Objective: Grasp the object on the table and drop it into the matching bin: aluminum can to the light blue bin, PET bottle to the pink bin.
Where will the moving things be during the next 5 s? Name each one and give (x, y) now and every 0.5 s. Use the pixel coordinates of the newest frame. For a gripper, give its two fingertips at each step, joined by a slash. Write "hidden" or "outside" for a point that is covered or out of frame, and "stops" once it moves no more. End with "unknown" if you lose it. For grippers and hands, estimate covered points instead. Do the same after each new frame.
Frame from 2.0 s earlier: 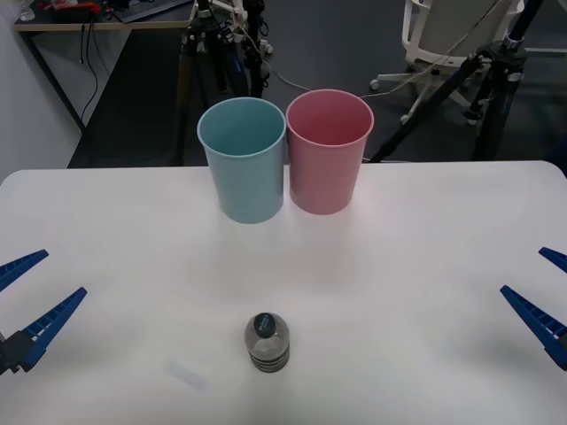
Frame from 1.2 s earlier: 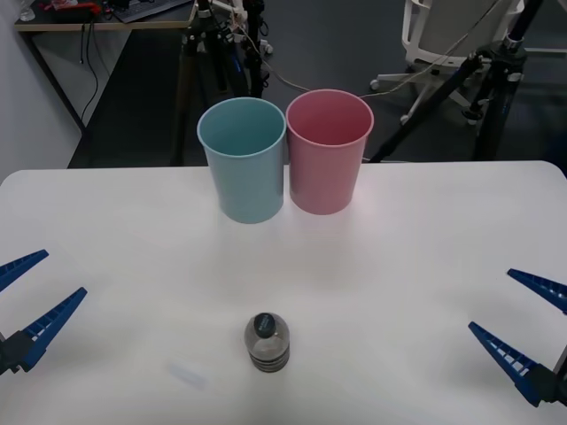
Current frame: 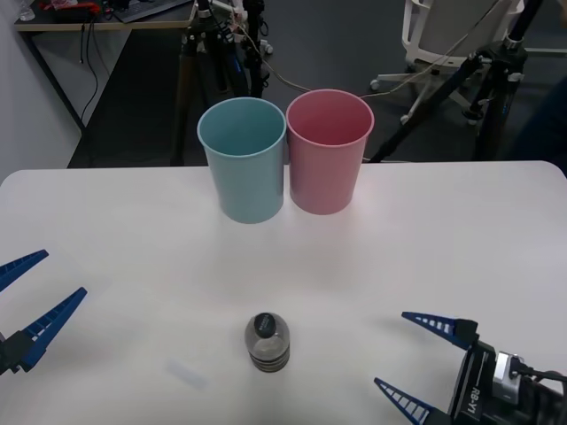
PET bottle with black cap: (268, 342) (268, 342) (268, 342) (268, 342) (268, 342) (268, 342) (268, 342) (272, 339) (304, 321) (372, 288) (431, 248)
robot's right gripper: (383, 380)/(408, 319) (332, 387)/(357, 326) (288, 383)/(315, 322) (261, 385)/(290, 325) (242, 374)/(274, 317) (235, 364)/(268, 308) (240, 351)/(263, 314) (248, 340)/(257, 325) (273, 321)/(283, 307) (354, 281)/(366, 269) (415, 242)/(427, 232)

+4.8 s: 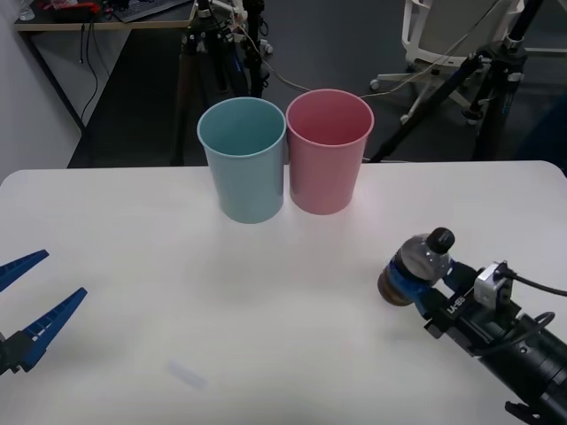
PET bottle with black cap: (415, 267) (455, 220) (467, 155) (463, 96) (423, 63) (378, 52) (352, 55) (345, 56) (331, 104) (322, 155) (322, 164)
robot's right gripper: (393, 260)/(405, 250) (432, 213)/(444, 203) (448, 155)/(461, 145) (437, 87)/(451, 78) (395, 57)/(408, 50) (357, 42)/(370, 36) (331, 49)/(344, 43) (326, 52)/(338, 46) (309, 56)/(352, 37) (308, 55)/(354, 35) (313, 50)/(360, 31)

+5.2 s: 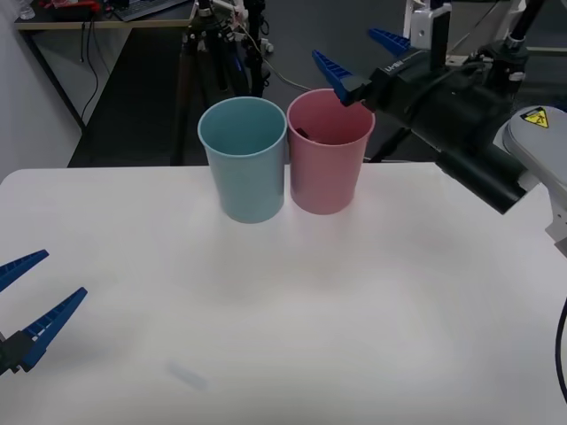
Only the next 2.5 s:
robot's right gripper: (321, 58)/(368, 35) (354, 100)/(400, 66) (390, 151)/(433, 115) (417, 208)/(460, 170) (439, 251)/(482, 211) (437, 261)/(480, 220)

